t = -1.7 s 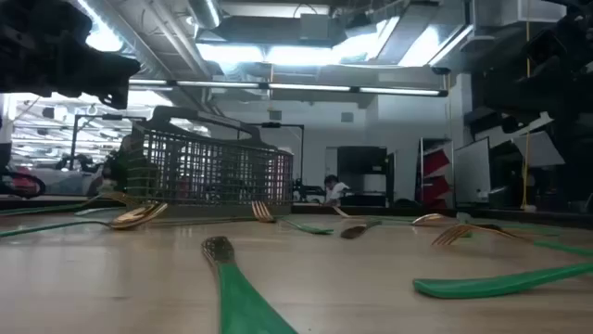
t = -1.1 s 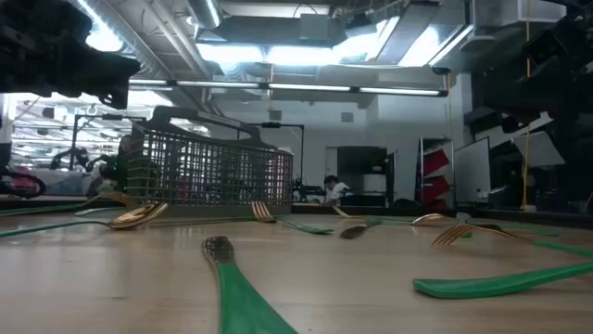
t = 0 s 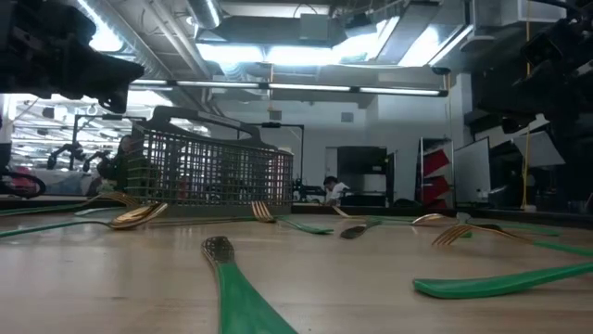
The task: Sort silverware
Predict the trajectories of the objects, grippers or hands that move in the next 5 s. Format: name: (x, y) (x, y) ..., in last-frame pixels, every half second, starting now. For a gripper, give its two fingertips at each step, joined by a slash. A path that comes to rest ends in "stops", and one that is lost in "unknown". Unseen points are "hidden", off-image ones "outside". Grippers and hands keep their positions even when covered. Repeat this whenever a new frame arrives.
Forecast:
robot's left gripper: (141, 73)/(141, 73) (146, 37)/(146, 37) (153, 39)/(153, 39) (131, 0)/(131, 0) (99, 71)/(99, 71) (98, 88)/(102, 87) (94, 118)/(100, 115) (81, 152)/(88, 148) (76, 183)/(84, 181) (81, 203)/(89, 204) (81, 216)/(85, 217)
robot's right gripper: (480, 107)/(478, 109) (481, 105)/(478, 107) (474, 54)/(472, 57) (468, 42)/(466, 46) (465, 47)/(464, 51) stops

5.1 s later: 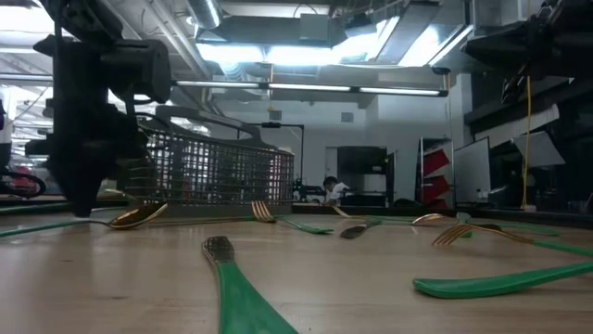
gold fork with green handle: (68, 202) (71, 182) (125, 91) (176, 45) (200, 77) (211, 115) (219, 130) (220, 131) (220, 137) (214, 155) (204, 156)
robot's left gripper: (84, 215)/(85, 215) (89, 194)/(89, 194) (106, 106)/(106, 106) (215, 40)/(215, 39) (208, 74)/(209, 74) (223, 110)/(225, 110) (226, 121)/(228, 121) (226, 121)/(228, 121) (223, 122)/(230, 121) (221, 90)/(230, 86) (213, 52)/(221, 41)
robot's right gripper: (465, 47)/(464, 51) (465, 47)/(464, 51) (465, 47)/(464, 51) (464, 51)/(463, 54) (464, 51)/(463, 55) (464, 51)/(463, 55) (464, 52)/(463, 55) (464, 52)/(463, 55) (464, 51)/(463, 55) (467, 30)/(466, 33) (427, 31)/(428, 34)

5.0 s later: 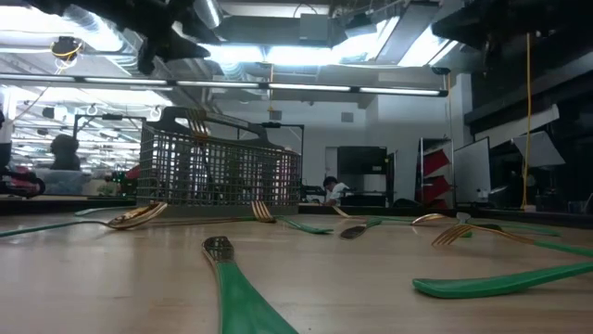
gold fork with green handle: (375, 217) (375, 217) (375, 217) (375, 217) (375, 217) (375, 217) (361, 203) (343, 186) (310, 141) (267, 73) (238, 61)
robot's left gripper: (213, 52)/(221, 41) (212, 43)/(218, 30) (204, 66)/(212, 54) (203, 69)/(211, 58) (202, 72)/(209, 61) (202, 72)/(209, 61) (202, 72)/(209, 61) (202, 72)/(209, 61) (201, 70)/(209, 60) (192, 49)/(198, 36) (173, 22)/(176, 7)
robot's right gripper: (427, 31)/(428, 34) (383, 95)/(385, 97) (372, 191)/(374, 192) (365, 200)/(367, 200) (364, 199)/(370, 200) (365, 217)/(371, 217) (368, 227)/(369, 227) (345, 211)/(345, 211) (295, 135)/(295, 136) (251, 45)/(251, 45) (233, 47)/(234, 47)

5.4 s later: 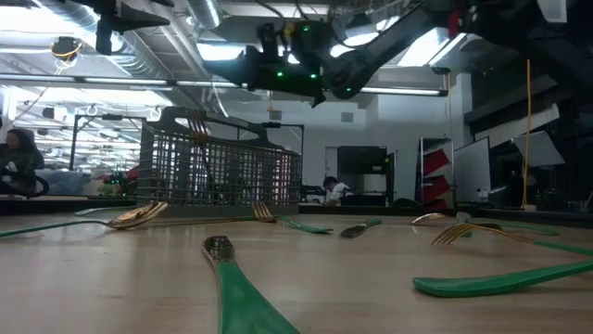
gold fork with green handle: (204, 156) (204, 156) (204, 156) (204, 156) (204, 158) (204, 166) (204, 171) stops
gold fork with green handle: (213, 82) (208, 95) (205, 103) (201, 102) (201, 130) (206, 143) (209, 172) stops
robot's left gripper: (172, 21)/(175, 6) (172, 22)/(175, 7) (172, 22)/(175, 7) (172, 22)/(175, 7) (172, 22)/(175, 7) (171, 25)/(175, 10) (165, 14)/outside (140, 32)/(147, 24) (133, 67)/(140, 64) (122, 119)/(131, 118) (132, 153)/(141, 153)
robot's right gripper: (205, 64)/(205, 64) (204, 104)/(204, 104) (200, 87)/(200, 87) (196, 96)/(196, 96) (196, 120)/(196, 120) (196, 125)/(199, 126) (208, 72)/(211, 75) (269, 15)/(271, 22) outside outside outside

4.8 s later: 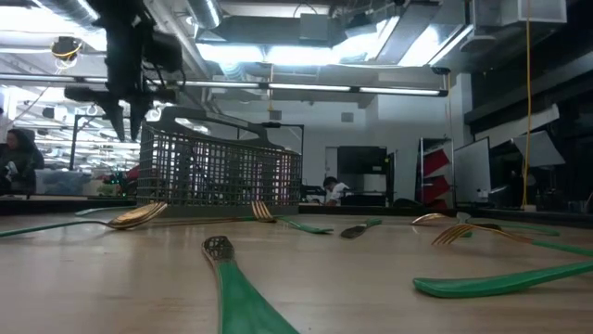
gray cutlery basket: (220, 169) (231, 167) (233, 169) (235, 170) stops
gold fork with green handle: (204, 172) (215, 170) (218, 172) stops
gold fork with green handle: (209, 174) (221, 173) (223, 174) stops
robot's left gripper: (125, 143)/(133, 143) (145, 162)/(153, 161) (152, 161)/(160, 159) (151, 160)/(159, 158) (143, 166)/(151, 164) (125, 185)/(133, 185) (138, 194)/(146, 193) (137, 193)/(145, 194) (142, 193)/(149, 193) (135, 212)/(142, 212) (142, 212)/(143, 212)

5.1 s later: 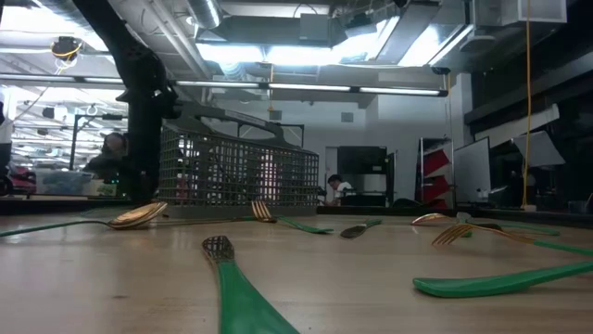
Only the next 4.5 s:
gold spoon with green handle: (125, 207) (147, 170) (175, 110) (216, 81) (265, 74) (277, 96) (277, 111) (271, 120) (280, 151) (280, 165)
robot's left gripper: (143, 211)/(145, 212) (154, 174)/(154, 174) (178, 108)/(178, 108) (223, 46)/(223, 45) (269, 65)/(270, 64) (287, 90)/(287, 90) (284, 112)/(285, 111) (280, 118)/(281, 118) (278, 118)/(283, 116) (273, 85)/(279, 78)

